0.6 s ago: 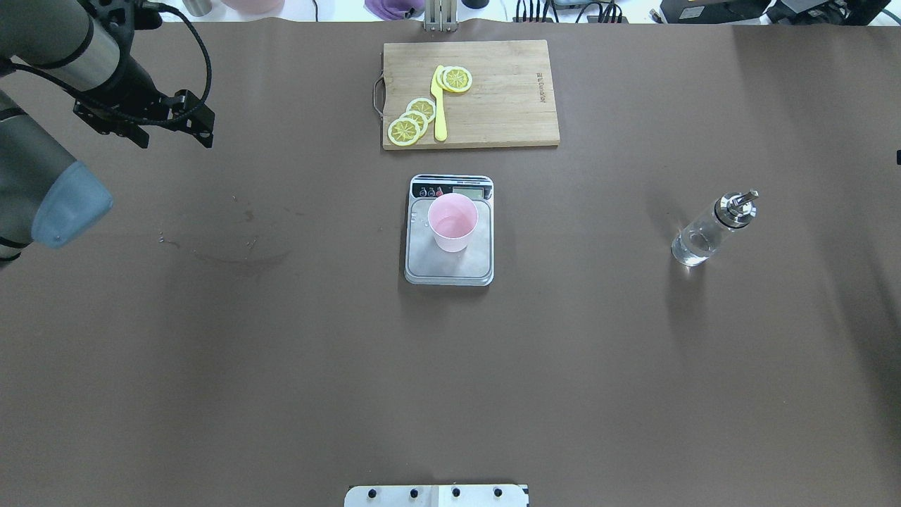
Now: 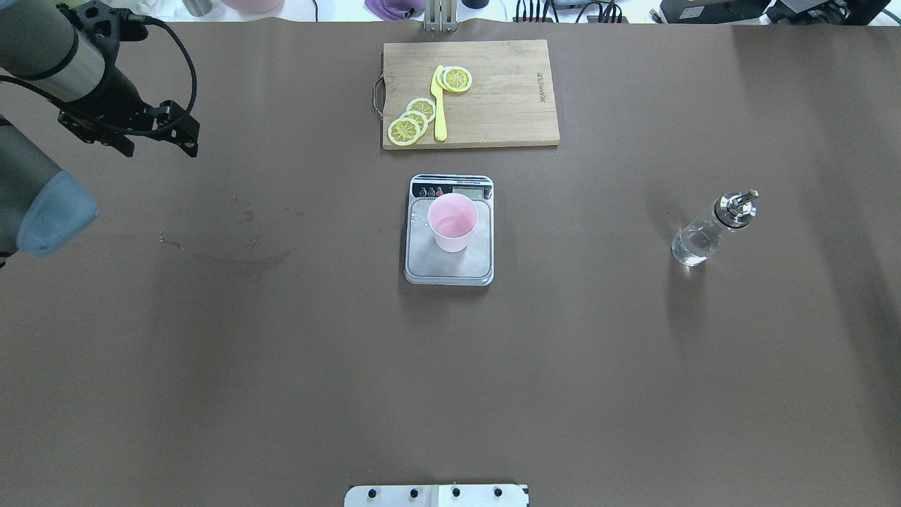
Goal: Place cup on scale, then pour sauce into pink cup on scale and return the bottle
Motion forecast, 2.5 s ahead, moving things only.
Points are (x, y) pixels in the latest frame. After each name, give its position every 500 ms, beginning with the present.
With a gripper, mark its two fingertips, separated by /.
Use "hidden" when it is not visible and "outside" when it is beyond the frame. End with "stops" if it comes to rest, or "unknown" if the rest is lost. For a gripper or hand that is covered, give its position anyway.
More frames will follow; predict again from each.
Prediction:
robot's left gripper: (132, 150)/(191, 150) (21, 138)/(80, 152) outside outside outside outside

